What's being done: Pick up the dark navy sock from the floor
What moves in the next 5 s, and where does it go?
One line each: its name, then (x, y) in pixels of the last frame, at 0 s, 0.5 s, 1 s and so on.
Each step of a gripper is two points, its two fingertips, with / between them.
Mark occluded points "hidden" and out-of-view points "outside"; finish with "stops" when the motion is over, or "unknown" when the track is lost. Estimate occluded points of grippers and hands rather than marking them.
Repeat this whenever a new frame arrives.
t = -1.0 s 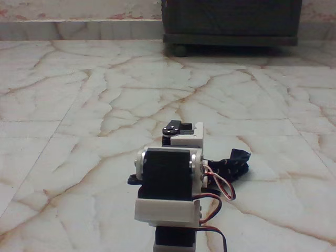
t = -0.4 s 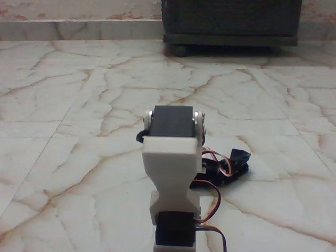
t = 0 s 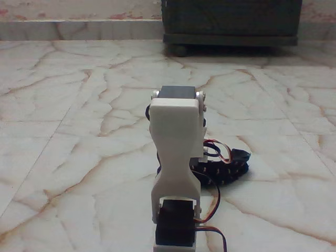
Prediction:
dark navy patterned sock: (205, 173) (205, 173) (205, 173) (205, 173) (205, 173) (205, 175) (211, 164) (220, 144) (215, 131) (208, 123) (209, 124)
gripper: (195, 129)/(195, 129) (208, 136)/(208, 136) (214, 161)/(214, 161) (206, 177)/(207, 173) (194, 196)/(195, 192) (198, 201)/(198, 200) (207, 180)/(207, 180) (213, 159)/(213, 159) (202, 129)/(202, 129) (187, 126)/(187, 126) (189, 120)/(189, 120)

